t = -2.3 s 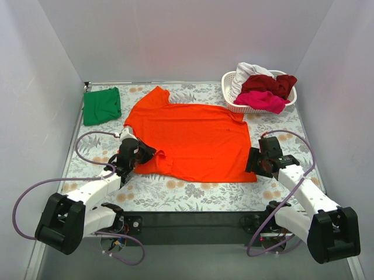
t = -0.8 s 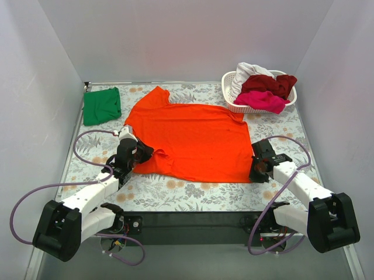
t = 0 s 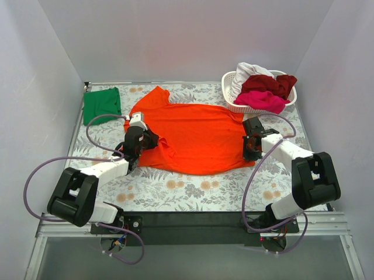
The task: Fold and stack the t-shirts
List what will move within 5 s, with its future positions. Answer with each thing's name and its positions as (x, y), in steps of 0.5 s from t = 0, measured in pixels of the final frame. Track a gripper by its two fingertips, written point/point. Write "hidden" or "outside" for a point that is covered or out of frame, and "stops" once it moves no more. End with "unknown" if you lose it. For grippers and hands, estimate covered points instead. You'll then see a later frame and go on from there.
orange t-shirt: (188, 136) (188, 133) (186, 129) (185, 128) stops
robot's left gripper: (156, 136)/(158, 136) (157, 123)/(159, 123) (153, 119)/(155, 118) (149, 116)/(151, 115) (150, 108)/(152, 108) (149, 111)/(153, 110) (129, 116)/(135, 112) (120, 149)/(126, 144) (119, 153)/(125, 148) (119, 153)/(122, 150) (119, 152)/(122, 150)
robot's right gripper: (246, 160)/(248, 160) (244, 147)/(245, 147) (243, 138)/(245, 138) (245, 134)/(247, 134) (244, 136)/(246, 136) (243, 134)/(245, 134) (240, 129)/(253, 129) (241, 148)/(253, 148) (240, 146)/(252, 147) (239, 146)/(252, 146) (243, 151)/(256, 151)

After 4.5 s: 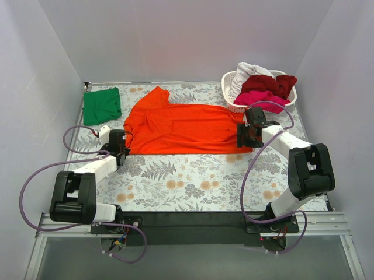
orange t-shirt: (185, 127) (185, 127) (185, 127) (186, 127) (186, 128) (186, 128) (186, 128) (185, 129) (186, 139) (187, 145) (187, 145)
robot's left gripper: (119, 152)/(122, 150) (119, 151)/(122, 150) (119, 151)/(121, 149) (117, 148)/(119, 146) (114, 144)/(123, 137) (126, 130)/(141, 119) (150, 135)/(167, 127) (152, 138)/(169, 131) (142, 150)/(159, 141) (144, 147)/(161, 139) (155, 142)/(174, 138)
robot's right gripper: (239, 146)/(252, 147) (244, 151)/(256, 151) (249, 150)/(251, 151) (253, 150)/(254, 150) (252, 150)/(259, 150) (247, 143)/(263, 144) (234, 137)/(250, 138) (228, 141)/(243, 141) (227, 155)/(243, 153) (230, 161)/(247, 159) (235, 151)/(252, 150)

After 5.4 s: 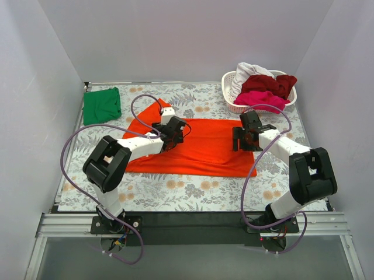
robot's left gripper: (160, 138)/(175, 136) (162, 140)/(175, 140) (162, 140)/(174, 140) (163, 140)/(171, 140) (164, 140)/(167, 140) (163, 139)/(166, 139) (162, 136)/(164, 136) (161, 131)/(169, 130) (151, 135)/(170, 132) (146, 148)/(165, 144) (143, 152)/(161, 147)
robot's right gripper: (236, 150)/(252, 150) (241, 150)/(250, 150) (246, 151)/(248, 152) (249, 152)/(251, 152) (249, 152)/(251, 152) (249, 152)/(251, 152) (249, 152)/(251, 152) (248, 147)/(250, 148) (234, 139)/(248, 139) (205, 160)/(217, 156) (194, 165)/(207, 160)

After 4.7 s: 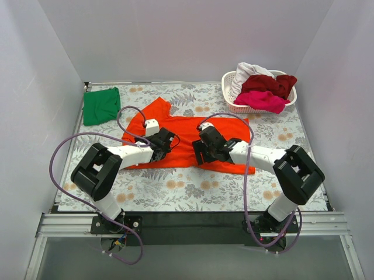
orange t-shirt: (186, 141) (188, 145) (189, 149) (191, 152) (191, 153) (191, 153) (191, 153) (191, 153) (191, 152) stops
robot's left gripper: (142, 152)/(161, 147) (140, 153)/(158, 148) (139, 156)/(157, 149) (137, 144)/(156, 136) (158, 112)/(176, 109) (157, 98)/(173, 95) (160, 102)/(173, 101) (165, 103)/(168, 103) (156, 103)/(158, 102) (154, 103)/(155, 102) (156, 93)/(158, 93)
robot's right gripper: (197, 160)/(210, 156) (195, 166)/(208, 162) (195, 176)/(208, 171) (203, 179)/(218, 173) (214, 147)/(232, 144) (220, 157)/(238, 154) (220, 156)/(238, 154) (221, 157)/(239, 154) (223, 158)/(240, 156) (232, 138)/(249, 138) (244, 131)/(259, 133)

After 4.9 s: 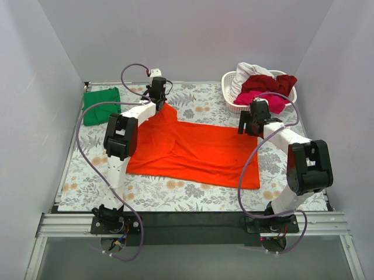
orange t-shirt: (190, 150) (189, 149) (189, 149) (188, 150) (188, 153) (189, 158) (189, 160) (189, 161) (189, 161) (189, 160) (189, 157)
robot's left gripper: (156, 96)/(158, 96) (157, 91)/(158, 91) (155, 97)/(157, 97) (148, 91)/(150, 91) (137, 118)/(139, 117) (131, 128)/(133, 127) (127, 138)/(129, 136) (124, 151)/(130, 146) (126, 144)/(137, 136) (164, 137)/(177, 133) (164, 145)/(177, 142)
robot's right gripper: (242, 131)/(258, 133) (248, 129)/(260, 131) (253, 131)/(255, 131) (252, 125)/(254, 125) (244, 138)/(246, 138) (251, 147)/(253, 147) (252, 154)/(253, 154) (252, 161)/(256, 161) (249, 158)/(263, 159) (240, 156)/(250, 156) (239, 154)/(249, 155)

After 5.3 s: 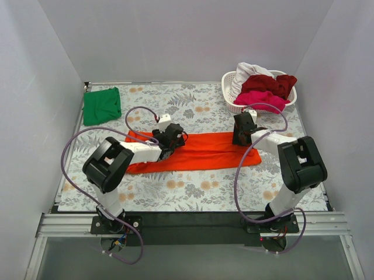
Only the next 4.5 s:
orange t-shirt: (190, 152) (191, 143) stops
robot's left gripper: (165, 142)/(179, 139) (172, 131)/(186, 129) (145, 118)/(161, 112) (124, 132)/(138, 123) (122, 134)/(136, 124) (122, 133)/(135, 124) (122, 134)/(135, 124) (122, 134)/(135, 124) (122, 132)/(135, 122) (128, 121)/(141, 114)
robot's right gripper: (238, 142)/(247, 143) (236, 136)/(247, 136) (204, 128)/(216, 124) (165, 131)/(174, 125) (158, 134)/(164, 130) (158, 136)/(161, 134) (160, 141)/(161, 140) (160, 148)/(161, 147) (171, 152)/(176, 147) (197, 139)/(204, 136)

